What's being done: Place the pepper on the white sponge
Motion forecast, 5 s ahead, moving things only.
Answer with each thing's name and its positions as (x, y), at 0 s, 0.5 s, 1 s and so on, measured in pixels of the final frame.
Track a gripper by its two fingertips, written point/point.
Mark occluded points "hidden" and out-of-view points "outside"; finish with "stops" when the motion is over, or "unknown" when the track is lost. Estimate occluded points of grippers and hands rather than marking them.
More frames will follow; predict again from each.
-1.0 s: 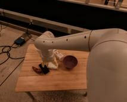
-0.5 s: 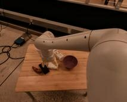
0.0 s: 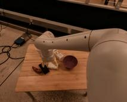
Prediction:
robot's right gripper: (44, 67)/(56, 66) (44, 67)/(56, 66) (44, 67)/(56, 66) (44, 67)/(56, 66) (42, 66)/(54, 63) (35, 66)/(45, 60) (32, 68)/(41, 62) (31, 71)/(39, 63) (30, 73)/(38, 65) (30, 73)/(37, 66) (30, 74)/(37, 67)

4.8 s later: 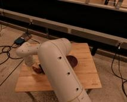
dark red pepper: (37, 70) (37, 70) (39, 68) (41, 66) (44, 64) (48, 63) (51, 62) (53, 63) (54, 63) stops
robot's right gripper: (30, 73)/(37, 66) (31, 74)/(37, 67) (33, 72)/(35, 70) (34, 69)/(36, 66) (38, 65)/(41, 63) (44, 63)/(47, 61) (48, 62)/(50, 61) (49, 62)/(52, 61) (49, 63)/(53, 61) (46, 65)/(56, 60) (46, 65)/(57, 60)

